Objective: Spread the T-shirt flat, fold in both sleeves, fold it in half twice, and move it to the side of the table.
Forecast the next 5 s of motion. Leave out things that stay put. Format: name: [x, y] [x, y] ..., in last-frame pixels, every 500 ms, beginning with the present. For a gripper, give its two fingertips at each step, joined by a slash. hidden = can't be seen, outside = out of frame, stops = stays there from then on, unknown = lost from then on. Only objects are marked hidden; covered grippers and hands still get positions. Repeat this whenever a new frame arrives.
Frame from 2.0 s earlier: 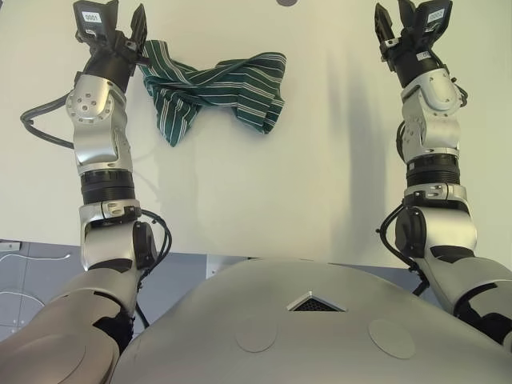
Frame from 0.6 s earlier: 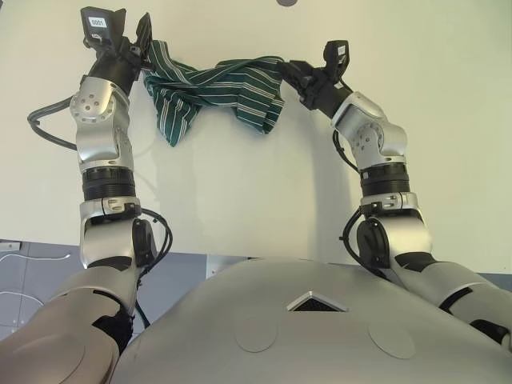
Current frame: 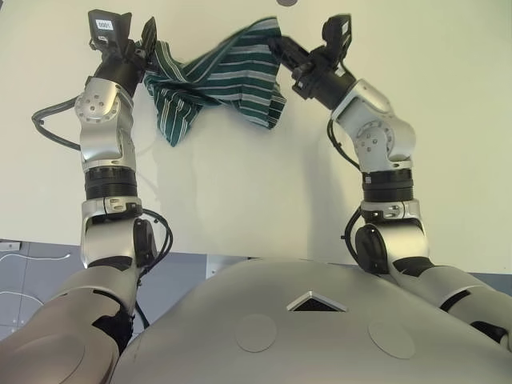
green striped T-shirt: [218, 81] [352, 92] [330, 72] [328, 72] [333, 72] [335, 74] [342, 84] [342, 85] [341, 75] [340, 28] [318, 11]
left gripper: [130, 13]/[153, 17] [104, 0]/[134, 0] [179, 0]/[207, 1] [260, 116]/[262, 135] [271, 124]/[271, 127] [272, 126]/[272, 129] [269, 132]/[269, 134] [266, 135]/[266, 138] [266, 135]/[266, 138] outside outside
right gripper: [269, 41]/[274, 37] outside [438, 24]/[444, 16] [362, 52]/[383, 27] [323, 100]/[331, 80] [358, 93]/[363, 85] [446, 102]/[455, 87] [360, 158]/[369, 139] [352, 142]/[354, 137] outside outside

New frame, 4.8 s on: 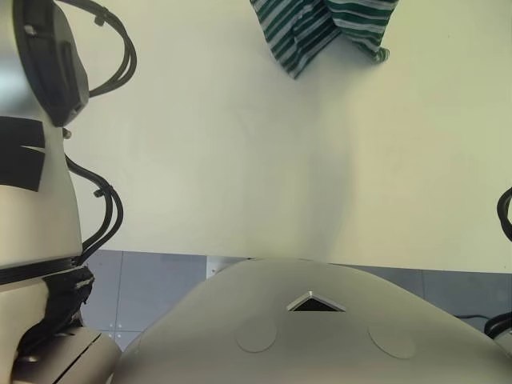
green striped T-shirt: [322, 14] [314, 6] [320, 52] [310, 64] [306, 68] [298, 73] [288, 64] [280, 73] [277, 85] [283, 106] [289, 120]
left gripper: outside outside outside outside [229, 0]/[250, 25] [277, 102]/[280, 138] [247, 80]/[251, 96] [224, 98]/[232, 120] [212, 111]/[224, 142] [230, 145]/[234, 180] [199, 116]/[209, 142]
right gripper: outside outside outside outside [392, 0]/[405, 0] [370, 130]/[380, 117] [331, 81]/[337, 73] [297, 126]/[301, 110] [292, 152]/[298, 132] [322, 166]/[327, 142] [336, 133]/[344, 108]

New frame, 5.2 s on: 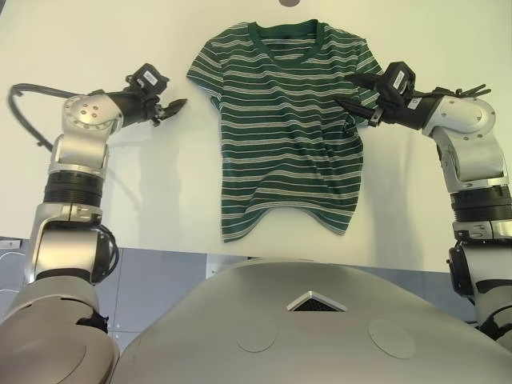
green striped T-shirt: [290, 121] [296, 125] [284, 123] [276, 122] [275, 127] [278, 134] [288, 134] [294, 133] [299, 130] [305, 128] [309, 128]
left gripper: [169, 80]/[187, 99] [257, 31]/[259, 37] [188, 58]/[190, 62] [174, 77]/[177, 93] [215, 142]/[216, 175] [236, 184]/[234, 215] [235, 137]/[238, 168] [227, 118]/[230, 141] [216, 105]/[219, 118] [205, 93]/[208, 96] [241, 63]/[245, 67]
right gripper: [334, 99]/[345, 77] [319, 86]/[331, 67] [314, 151]/[321, 131] [317, 178]/[322, 156] [331, 195]/[335, 171] [340, 182]/[343, 161] [327, 84]/[335, 71] [345, 64]/[356, 55] [371, 63]/[385, 57] [397, 63]/[414, 59] [404, 72]/[422, 70]

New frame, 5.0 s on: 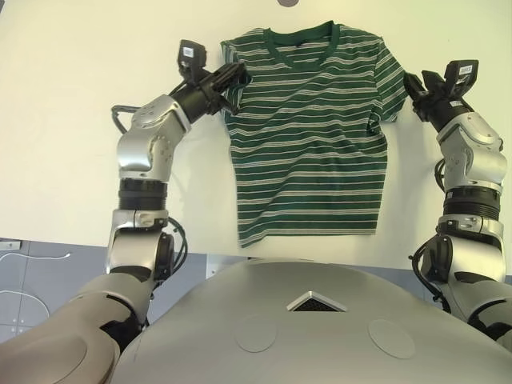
green striped T-shirt: [309, 128] [310, 128] [307, 129] [305, 130] [306, 132] [306, 132] [306, 112] [304, 112] [303, 111] [298, 100] [292, 85]
left gripper: [241, 63]/[245, 67] [270, 61]/[272, 66] [228, 83]/[240, 95] [228, 103]/[239, 127] [230, 219]/[223, 242] [260, 226]/[256, 236] [238, 130]/[239, 135] [230, 133]/[232, 138] [231, 136]/[233, 140] [225, 92]/[226, 97] [216, 37]/[217, 42]
right gripper: [404, 72]/[422, 70] [408, 83]/[413, 81] [355, 61]/[365, 53] [368, 135]/[374, 121] [378, 222]/[378, 206] [382, 213]/[380, 198] [342, 223]/[346, 207] [338, 221]/[342, 206] [336, 211]/[338, 204] [353, 141]/[354, 136] [373, 56]/[375, 51]

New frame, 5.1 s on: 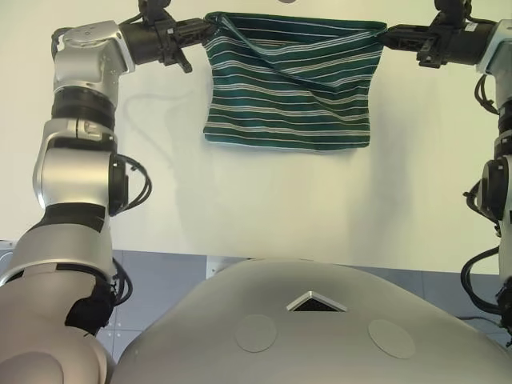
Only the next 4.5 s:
green striped T-shirt: [291, 82] [290, 93] [350, 107] [323, 117] [304, 130] [304, 130] [298, 133] [333, 123] [400, 105] [453, 90]
left gripper: [214, 26]/[215, 31] [178, 0]/[190, 0] [180, 37]/[199, 53] [232, 117]/[239, 145] [259, 179]/[257, 213] [271, 174]/[266, 196] [261, 160]/[260, 169] [232, 112]/[238, 117] [192, 50]/[209, 54] [160, 1]/[186, 4]
right gripper: [378, 39]/[379, 34] [299, 18]/[315, 0] [378, 126]/[382, 102] [304, 126]/[311, 101] [336, 167]/[341, 138] [348, 206]/[346, 186] [354, 183]/[352, 175] [384, 148]/[386, 144] [424, 111]/[428, 107] [456, 82]/[462, 78]

